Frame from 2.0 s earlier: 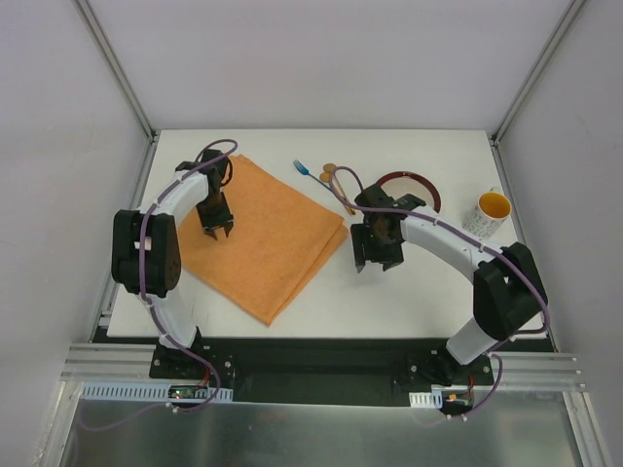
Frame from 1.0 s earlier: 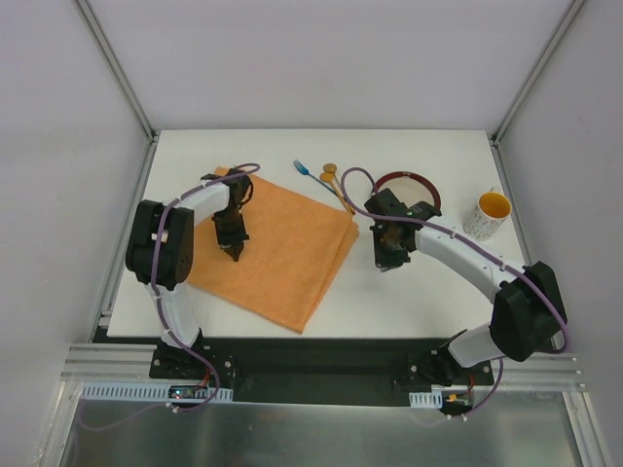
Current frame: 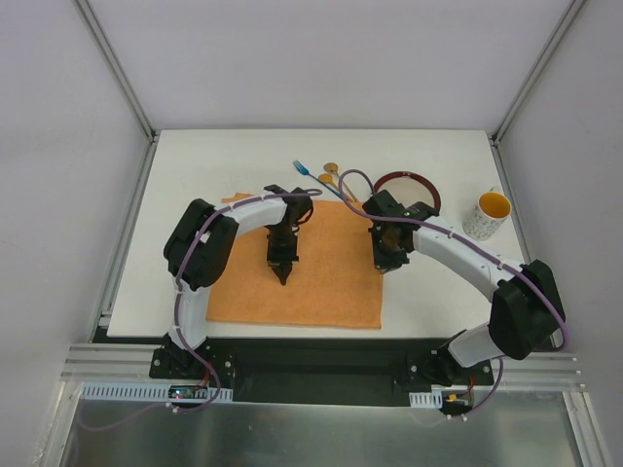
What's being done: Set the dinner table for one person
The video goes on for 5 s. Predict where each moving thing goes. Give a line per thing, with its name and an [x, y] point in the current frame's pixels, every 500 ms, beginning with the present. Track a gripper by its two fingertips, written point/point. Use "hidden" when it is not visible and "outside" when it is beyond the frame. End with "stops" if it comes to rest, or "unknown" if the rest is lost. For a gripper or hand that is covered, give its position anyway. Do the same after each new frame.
red-rimmed plate: [407, 199] [407, 199] [406, 199] [406, 199] [406, 199] [406, 199] [407, 199] [413, 191] [422, 182] stops
robot's left gripper: [285, 282]/[286, 282] [290, 268]/[291, 268] [281, 261]/[282, 261] [262, 265]/[289, 264] [252, 260]/[287, 259] [253, 257]/[289, 257] [255, 258]/[291, 258] [253, 262]/[288, 262] [255, 261]/[291, 261] [258, 233]/[293, 234] [229, 253]/[239, 252]
robot's right gripper: [382, 271]/[382, 271] [375, 271]/[375, 271] [368, 258]/[389, 260] [391, 230]/[415, 238] [406, 216]/[406, 216] [396, 218]/[396, 218] [388, 225]/[388, 225] [387, 218]/[387, 218] [396, 206]/[397, 206] [390, 207]/[390, 207] [365, 257]/[365, 257]

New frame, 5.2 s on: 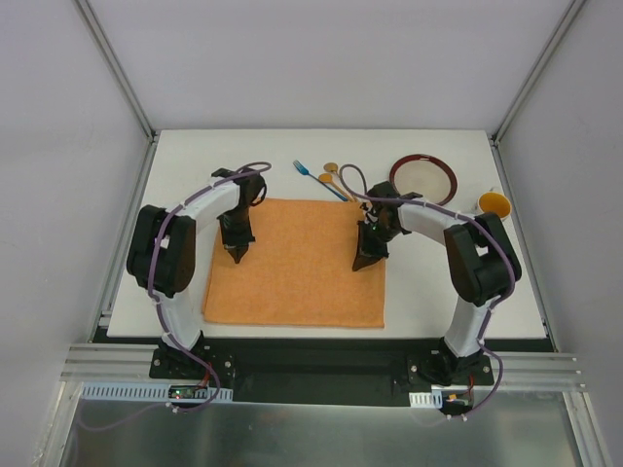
orange cloth placemat: [297, 265] [297, 265] [304, 264] [316, 263] [319, 263] [319, 263] [323, 264] [326, 266] stops
robot's left gripper: [234, 261]/[235, 261] [252, 265]/[253, 265] [273, 270]/[274, 270] [286, 259]/[287, 259] [270, 251]/[271, 251] [246, 259]/[247, 258] [253, 247]/[254, 247] [264, 247]/[264, 247] stops
robot's right gripper: [354, 268]/[354, 268] [354, 271]/[354, 271] [361, 269]/[361, 269] [379, 265]/[379, 265] [386, 260]/[386, 260] [374, 217]/[374, 217] [379, 236]/[379, 236] [393, 242]/[393, 242] [399, 243]/[399, 243] [397, 243]/[397, 243] [389, 246]/[389, 246]

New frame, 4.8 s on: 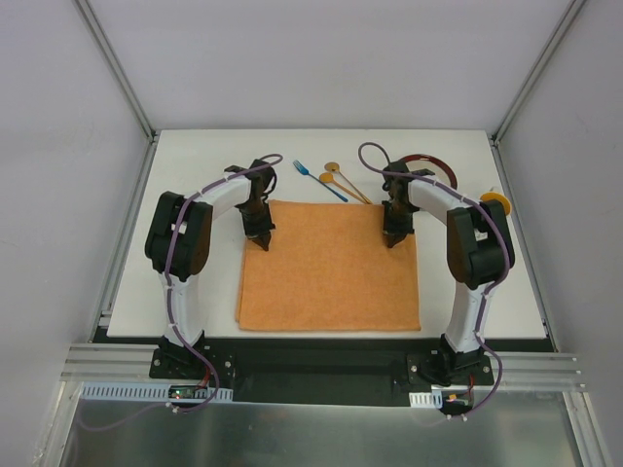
robot's left gripper: [264, 249]/[265, 248] [264, 248]/[265, 248] [264, 248]/[265, 248] [263, 240]/[269, 239] [273, 223]/[293, 217] [293, 221]/[321, 215] [302, 191]/[330, 185] [284, 178]/[311, 170] [295, 178]/[320, 168] [322, 167]/[342, 157] [321, 186]/[344, 177]
robot's right gripper: [390, 245]/[390, 245] [389, 245]/[389, 245] [395, 246]/[395, 246] [386, 239]/[402, 241] [369, 229]/[399, 234] [358, 189]/[389, 189] [372, 233]/[404, 234] [360, 249]/[392, 251] [361, 267]/[393, 269] stops

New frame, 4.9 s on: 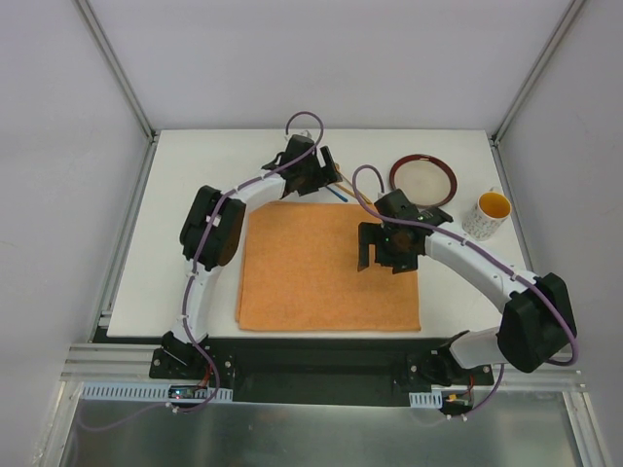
blue fork: [319, 180] [319, 180] [322, 179] [329, 178] [336, 177] [339, 177] stops
robot's left gripper: [319, 188]/[341, 178] [322, 187]/[345, 179] [316, 191]/[340, 184] [325, 185]/[348, 176] [340, 182]/[360, 171] [345, 181]/[364, 169] [345, 182]/[364, 170] [335, 186]/[357, 176] [304, 189]/[330, 185] [282, 210]/[309, 208] [274, 225]/[301, 225]
robot's right gripper: [360, 268]/[392, 271] [359, 271]/[392, 273] [362, 271]/[395, 274] [365, 274]/[398, 276] [368, 276]/[401, 278] [369, 277]/[402, 277] [369, 279]/[403, 280] [369, 281]/[403, 282] [400, 253]/[432, 264] [405, 210]/[434, 223] [416, 194]/[442, 208]

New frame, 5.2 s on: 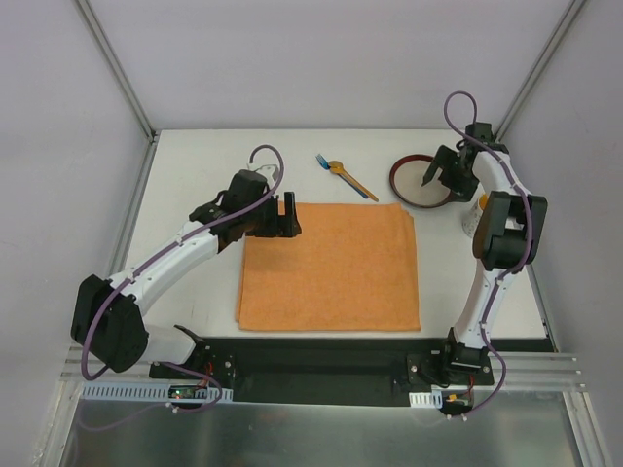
robot's left gripper: [272, 229]/[300, 229] [273, 227]/[301, 229] [278, 226]/[305, 227] [279, 229]/[306, 231] [275, 232]/[303, 233] [274, 233]/[302, 234] [276, 231]/[304, 232] [266, 233]/[295, 236] [255, 254]/[283, 256] stops
robot's right gripper: [424, 185]/[449, 199] [424, 178]/[449, 193] [455, 166]/[484, 184] [460, 192]/[489, 210] [459, 196]/[488, 213] [454, 202]/[483, 218] [449, 196]/[476, 214] [474, 172]/[505, 191] [474, 184]/[505, 200] [469, 192]/[493, 203] [479, 198]/[480, 198]

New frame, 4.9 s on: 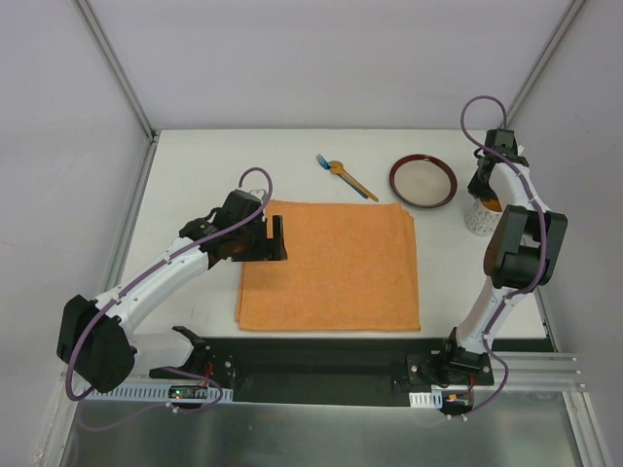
patterned mug with yellow inside: [488, 211] [482, 215] [456, 219] [423, 214] [398, 210] [389, 225] stops
robot's left gripper: [258, 256]/[286, 255] [265, 251]/[292, 250] [271, 241]/[299, 240] [271, 241]/[298, 241] stops
robot's right gripper: [479, 198]/[480, 198] [477, 203]/[479, 203] [445, 204]/[446, 205] [399, 197]/[401, 197] [384, 199]/[386, 199] [373, 216]/[375, 216] [366, 218]/[380, 216] [363, 208]/[385, 206] [383, 184]/[410, 186] [453, 185]/[474, 202] [446, 197]/[461, 215]

